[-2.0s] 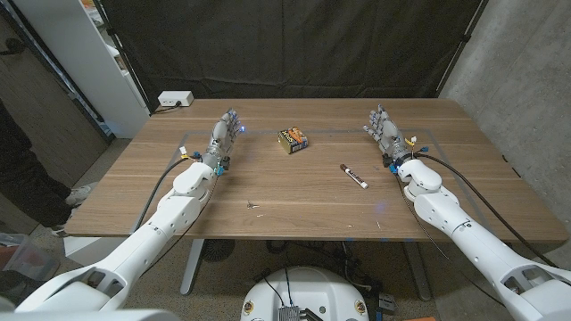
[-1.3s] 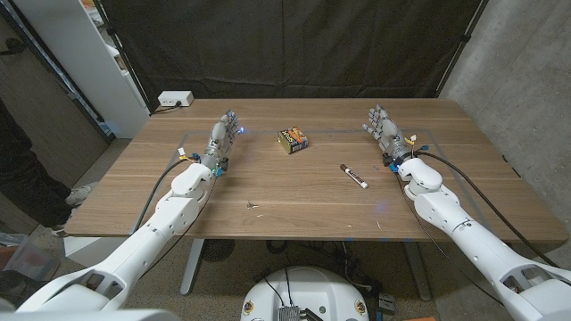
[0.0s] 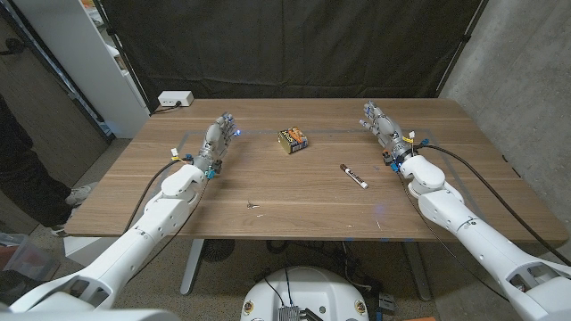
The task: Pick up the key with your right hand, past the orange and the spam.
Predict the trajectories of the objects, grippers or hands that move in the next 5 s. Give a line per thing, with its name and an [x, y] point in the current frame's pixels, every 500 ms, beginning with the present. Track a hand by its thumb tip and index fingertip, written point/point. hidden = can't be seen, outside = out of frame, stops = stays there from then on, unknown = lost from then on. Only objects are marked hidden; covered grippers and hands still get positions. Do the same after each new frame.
left robot hand: [220, 123]/[226, 114] [217, 123]/[222, 113] [212, 123]/[219, 113] [208, 124]/[215, 115] [203, 125]/[210, 116] [199, 126]/[207, 116] [197, 126]/[205, 116] [195, 126]/[204, 116] stops
right robot hand: [360, 121]/[369, 102] [357, 119]/[364, 101] [353, 114]/[357, 97] [350, 109]/[351, 94] [344, 102]/[346, 94] [340, 105]/[342, 94] [335, 110]/[338, 94] [330, 116]/[333, 97] [325, 122]/[328, 101] [319, 128]/[323, 106] [314, 136]/[318, 113]

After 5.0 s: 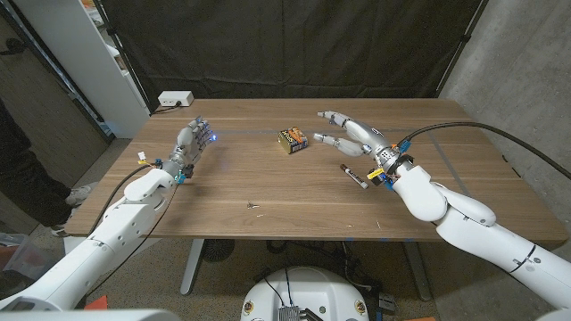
right robot hand: [314, 136]/[318, 113] [307, 144]/[311, 120] [301, 150]/[305, 126] [297, 155]/[301, 132] [292, 160]/[296, 138] [287, 166]/[290, 144] [283, 170]/[287, 149] [279, 175]/[282, 153] [277, 180]/[276, 158] [275, 183]/[269, 161] [268, 190]/[266, 168]

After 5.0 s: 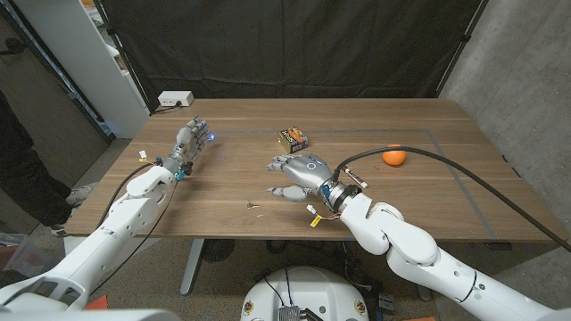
right robot hand: [268, 190]/[266, 168] [265, 194]/[262, 173] [261, 198]/[259, 178] [258, 200]/[253, 180] [249, 202]/[251, 181] [249, 202]/[250, 182] [248, 202]/[252, 184] [248, 203]/[258, 188] [249, 205]/[258, 193] [249, 206]/[257, 195] [250, 208]/[256, 197]

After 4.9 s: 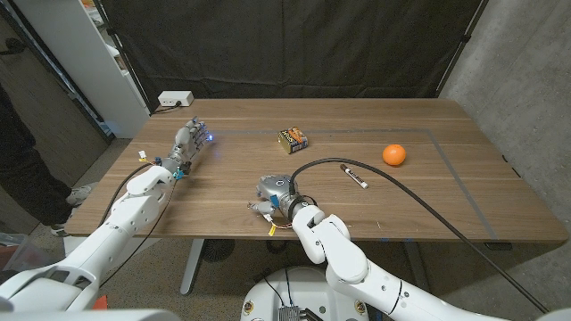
robot's right hand: [255, 202] [254, 206] [251, 206] [250, 206] [246, 206] [244, 204] [245, 202] [249, 199] [258, 200] [256, 203] [254, 203]

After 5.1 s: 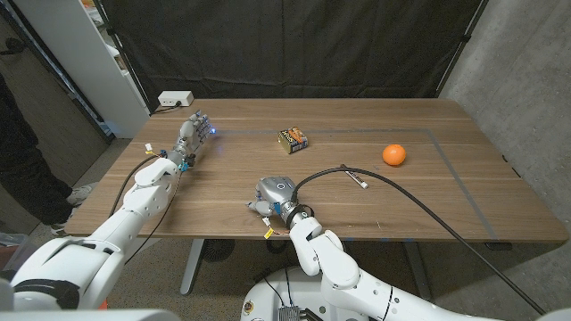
small metal key: [252, 206] [252, 206] [251, 207] [249, 207] [247, 206] [245, 206] [244, 204] [243, 203] [245, 199] [248, 195] [251, 190]
right robot hand: [246, 204]/[256, 200] [246, 207]/[255, 202] [245, 209]/[253, 203] [243, 210]/[252, 203] [242, 209]/[250, 203] [240, 208]/[249, 203] [244, 208]/[248, 202] [244, 204]/[248, 200] [245, 198]/[250, 193] [247, 193]/[251, 187] [248, 187]/[253, 180]

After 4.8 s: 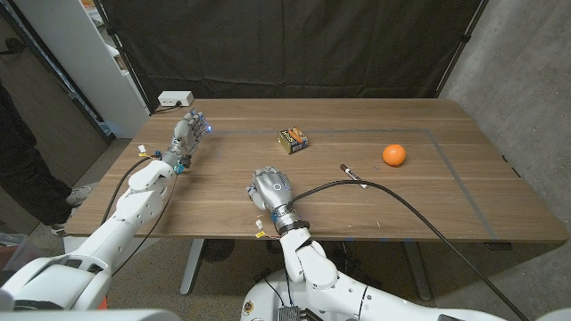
small metal key: [250, 193] [252, 186] [253, 182] [254, 177] [257, 172] [259, 168] [261, 165] [263, 160] [264, 157] [267, 154] [268, 151]
right robot hand: [247, 189]/[252, 183] [249, 183]/[254, 177] [250, 178]/[256, 171] [252, 174]/[258, 167] [254, 170]/[260, 162] [256, 165]/[261, 158] [258, 161]/[263, 154] [260, 157]/[264, 150] [261, 153]/[266, 146] [263, 150]/[267, 143] [264, 147]/[269, 141]

